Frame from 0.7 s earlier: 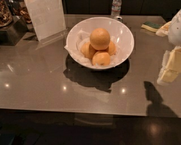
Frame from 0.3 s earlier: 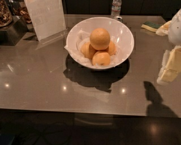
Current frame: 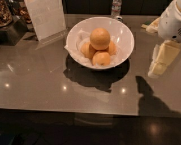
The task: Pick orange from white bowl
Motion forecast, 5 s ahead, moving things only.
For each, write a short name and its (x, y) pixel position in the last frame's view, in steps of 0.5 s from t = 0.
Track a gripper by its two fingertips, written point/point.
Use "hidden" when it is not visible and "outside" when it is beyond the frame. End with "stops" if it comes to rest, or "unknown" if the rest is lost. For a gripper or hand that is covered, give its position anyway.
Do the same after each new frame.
robot gripper with cream fingers: (152, 76)/(147, 30) (136, 65)/(129, 24) (125, 59)/(119, 22) (118, 56)/(112, 21) (109, 53)/(103, 21) (107, 53)/(101, 23) (105, 53)/(99, 25) (103, 53)/(99, 27) (101, 52)/(99, 29) (100, 50)/(98, 31) (99, 51)/(97, 31)

